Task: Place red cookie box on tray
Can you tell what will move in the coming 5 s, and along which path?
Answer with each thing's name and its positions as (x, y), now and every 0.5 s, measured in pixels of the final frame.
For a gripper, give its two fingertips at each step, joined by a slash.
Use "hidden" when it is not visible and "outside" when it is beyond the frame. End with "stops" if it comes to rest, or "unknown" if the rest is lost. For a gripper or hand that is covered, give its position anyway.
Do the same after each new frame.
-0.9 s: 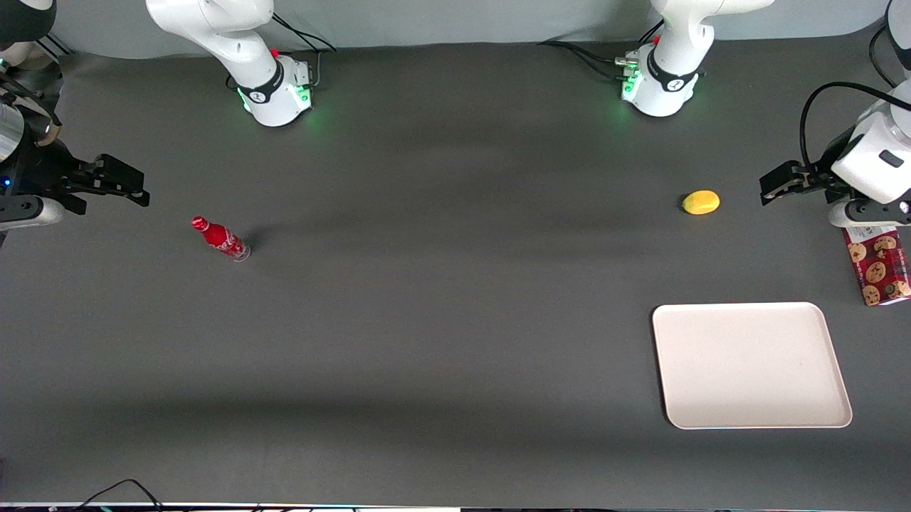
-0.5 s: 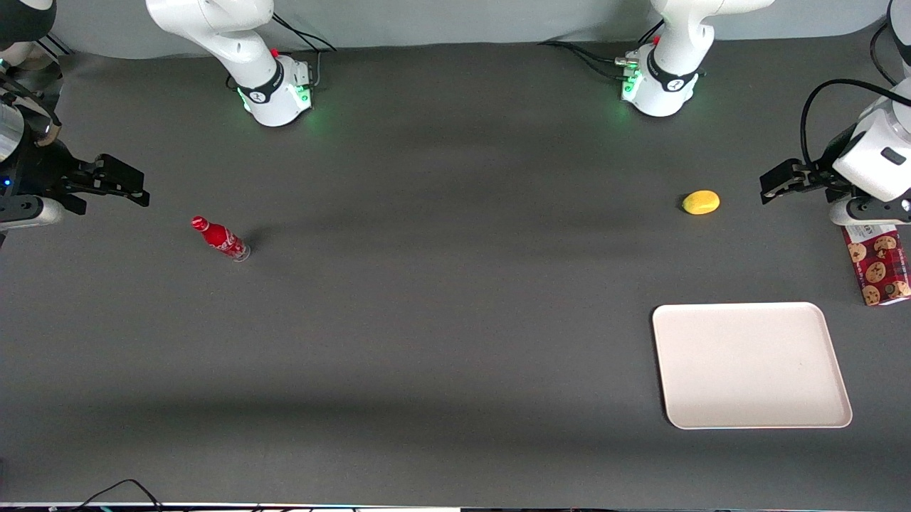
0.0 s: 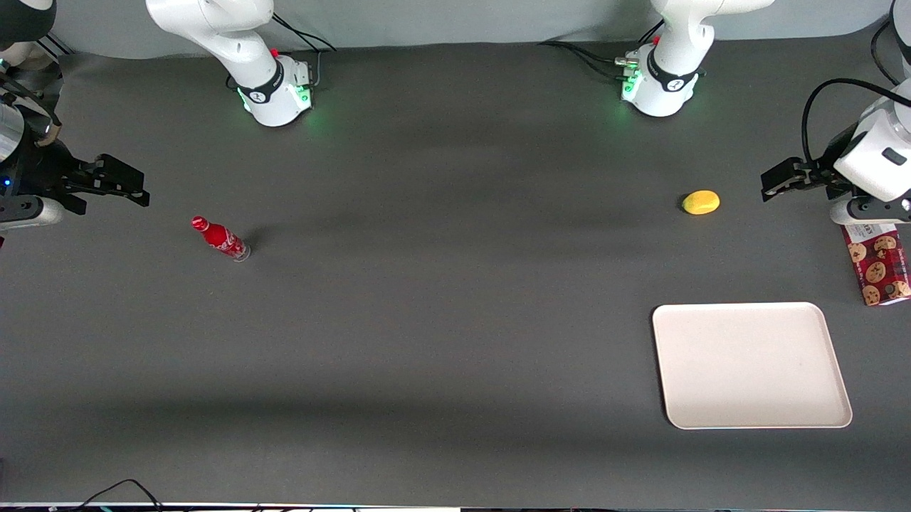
red cookie box: (875, 252) (875, 252) (875, 252) (875, 252) (875, 252) (875, 252) (882, 253) (903, 255) hidden hidden hidden
gripper: (768, 199)/(827, 197) (848, 198)/(908, 194) outside (907, 242)/outside (864, 250)/(903, 248) (852, 244)/(886, 241) (873, 245)/(878, 245) outside outside outside outside

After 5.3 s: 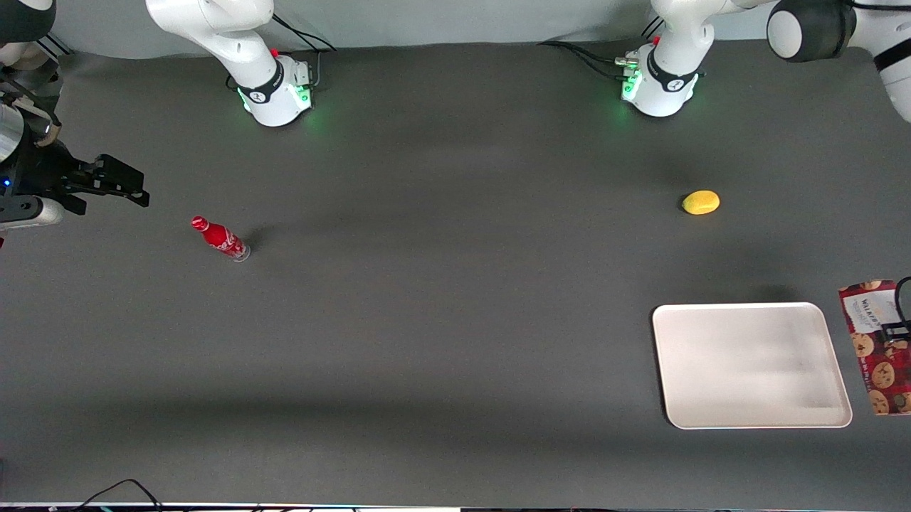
red cookie box: (881, 347) (854, 358) (840, 362) (834, 361) stops
gripper: (876, 338)/(880, 337) (844, 351)/(847, 351) (824, 353)/(827, 353) (819, 352)/(828, 352) (798, 349)/(836, 347) (823, 351)/(866, 350) (887, 298)/outside (834, 224)/(891, 221) (802, 208)/(861, 208) (791, 201)/(851, 201) (789, 200)/(849, 200)

